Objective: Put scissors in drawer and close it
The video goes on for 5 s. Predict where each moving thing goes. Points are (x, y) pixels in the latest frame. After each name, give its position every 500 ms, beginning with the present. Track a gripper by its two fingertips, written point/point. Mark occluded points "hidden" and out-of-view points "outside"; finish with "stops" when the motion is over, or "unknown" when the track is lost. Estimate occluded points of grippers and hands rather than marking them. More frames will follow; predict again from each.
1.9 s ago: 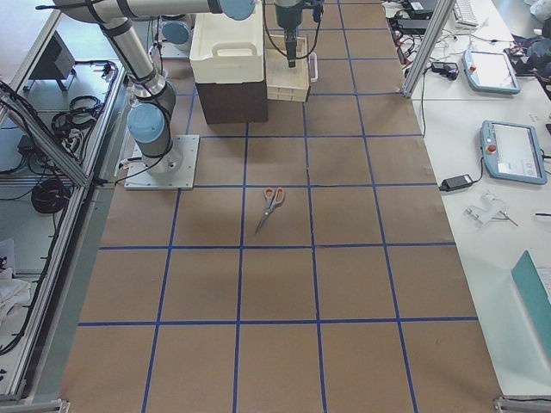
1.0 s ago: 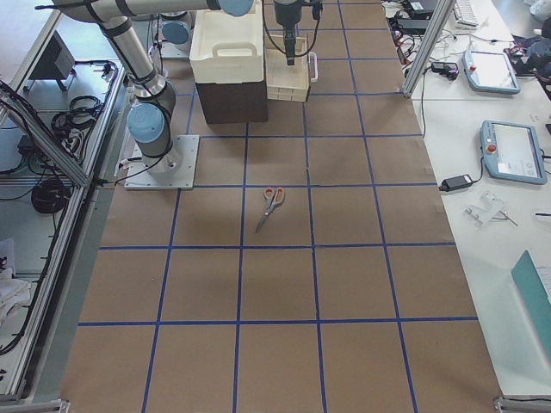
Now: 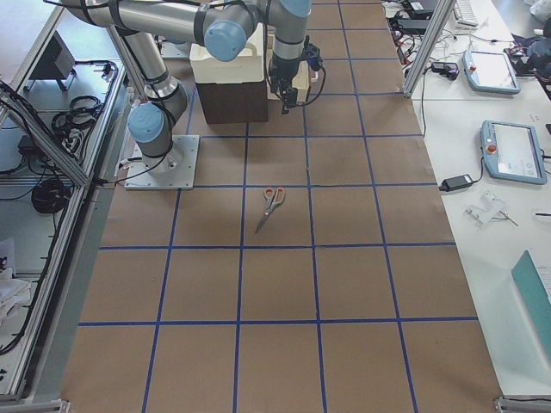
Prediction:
orange-handled scissors: (271, 206) (271, 206) (271, 206) (271, 206) (269, 206) (267, 206) (266, 205) (271, 199) (289, 159) (295, 106) (295, 70)
robot's right gripper: (274, 93)/(285, 112) (261, 149)/(277, 167) (258, 184)/(278, 196) (254, 198)/(275, 206) (255, 204)/(273, 210) (258, 208)/(270, 212) (261, 209)/(268, 212) (267, 203)/(275, 205) (284, 164)/(293, 166) (296, 104)/(304, 106) (291, 68)/(298, 70)

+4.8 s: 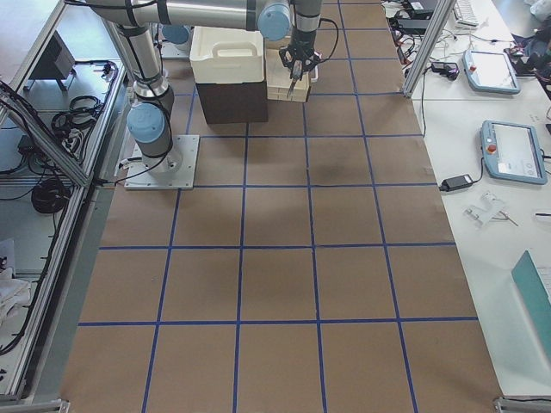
orange-handled scissors: (296, 73) (292, 66) (289, 59) (285, 56) (283, 63) stops
robot's left gripper: outside outside outside outside outside outside outside (320, 6)/(321, 19) (331, 31)/(333, 44) (331, 47)/(332, 60) (327, 53)/(329, 66)
robot's right gripper: (292, 79)/(300, 80) (289, 59)/(296, 60) (286, 55)/(293, 56) (281, 58)/(288, 59) (277, 57)/(289, 58) (281, 47)/(303, 51) (286, 46)/(307, 55) (283, 39)/(295, 54) (288, 32)/(289, 49) stops

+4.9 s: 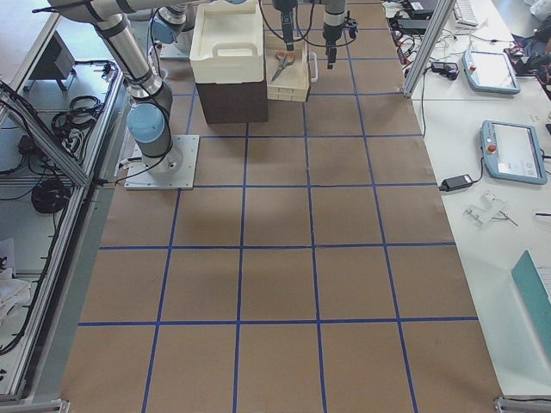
orange-handled scissors: (282, 63) (282, 63) (281, 63) (278, 63) (270, 63) (262, 63) hidden hidden hidden hidden hidden
wooden drawer with white handle: (288, 68) (288, 68) (286, 68) (283, 68) (276, 68) (268, 67) (266, 67) (265, 67) (264, 67) stops
robot's left gripper: (328, 52)/(329, 66) (321, 54)/(323, 67) (317, 52)/(319, 65) (312, 51)/(313, 64) (304, 47)/(305, 60) (298, 44)/(299, 58) (290, 39)/(290, 54) (287, 38)/(287, 52) (300, 37)/(302, 51) (300, 44)/(301, 58) (291, 45)/(291, 58)
robot's right gripper: (291, 32)/(291, 49) (290, 33)/(290, 50) (290, 33)/(290, 50) (290, 34)/(290, 51) (289, 36)/(289, 52) (289, 37)/(289, 53) (288, 37)/(288, 53) (289, 41)/(288, 56) (289, 44)/(289, 58) (288, 38)/(288, 55) (288, 36)/(288, 53)

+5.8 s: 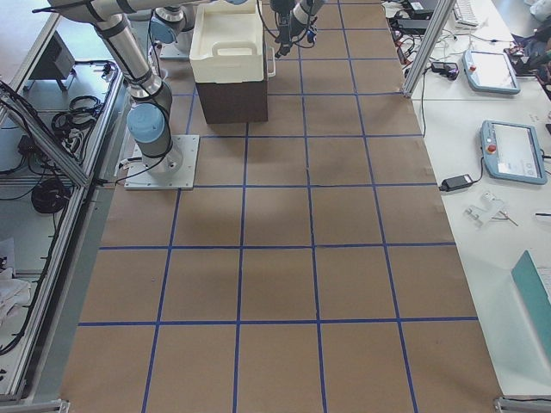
robot's left gripper: (277, 39)/(276, 53) (277, 36)/(277, 51) (290, 22)/(290, 36) outside/(305, 10) outside outside outside outside stops

